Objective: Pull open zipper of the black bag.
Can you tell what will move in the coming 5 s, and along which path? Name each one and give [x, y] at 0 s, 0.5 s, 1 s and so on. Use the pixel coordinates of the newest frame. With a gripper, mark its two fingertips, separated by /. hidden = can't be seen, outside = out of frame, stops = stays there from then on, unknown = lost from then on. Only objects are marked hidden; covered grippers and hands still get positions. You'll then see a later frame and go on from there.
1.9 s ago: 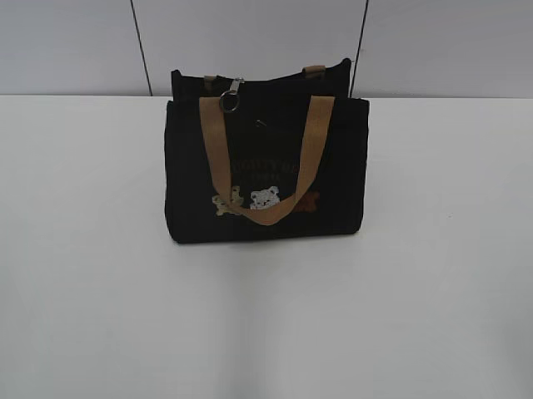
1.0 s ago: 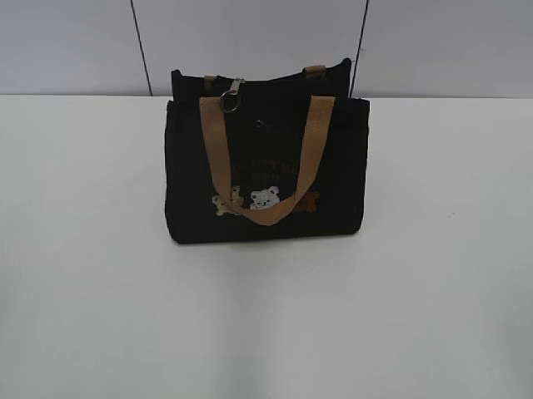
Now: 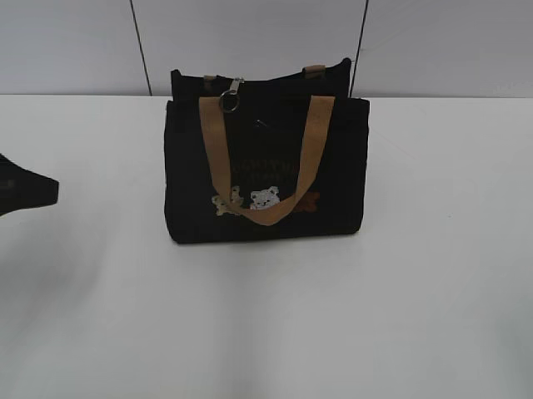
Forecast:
robot's left gripper: [39, 184]/[59, 186] [111, 159]/[123, 171] [141, 150]/[155, 165] [168, 157]/[180, 170] [170, 163]/[183, 178] [175, 149]/[187, 164] [178, 151]/[184, 160] [181, 155]/[182, 156] stops
robot's right gripper: outside outside outside outside outside outside outside outside outside outside [422, 218]/[449, 169]

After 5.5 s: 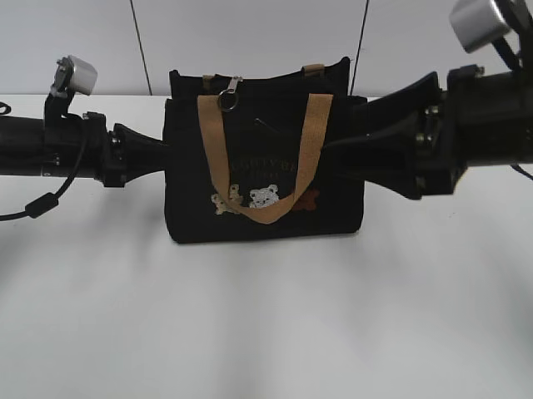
robot's right gripper: [324, 142]/[349, 108] [268, 102]/[291, 81] [221, 111]/[244, 93] [220, 113]/[240, 101] [218, 114]/[238, 105] [217, 112]/[236, 104] [214, 115]/[234, 106] [212, 120]/[230, 113] [220, 118]/[230, 114] [227, 109]/[238, 105] [235, 107]/[241, 105]

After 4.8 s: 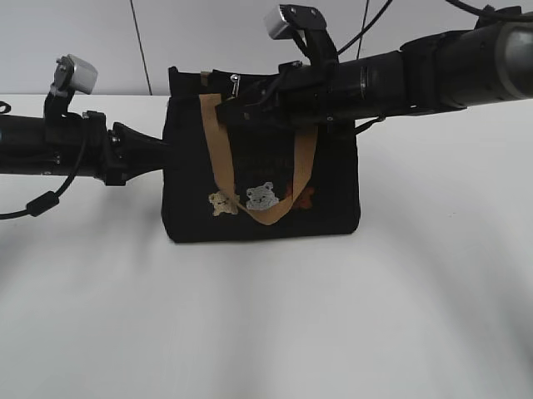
metal zipper pull with ring: [233, 91] [239, 91] [262, 90] [300, 88] [337, 87] [343, 88] [338, 90] stops
robot's left gripper: [180, 154]/[181, 155] [180, 154]/[181, 155] [180, 154]/[181, 156] [180, 154]/[181, 156] [180, 154]/[181, 155] [159, 144]/[179, 154] [116, 136]/[141, 147] [42, 151]/[75, 163] outside outside outside
robot's right gripper: [228, 108]/[239, 105] [241, 107]/[243, 106] [271, 99]/[271, 99] [349, 70]/[349, 70] [366, 68]/[367, 67] [351, 70]/[378, 62] [344, 115]/[370, 100] [401, 148]/[430, 128] outside outside outside

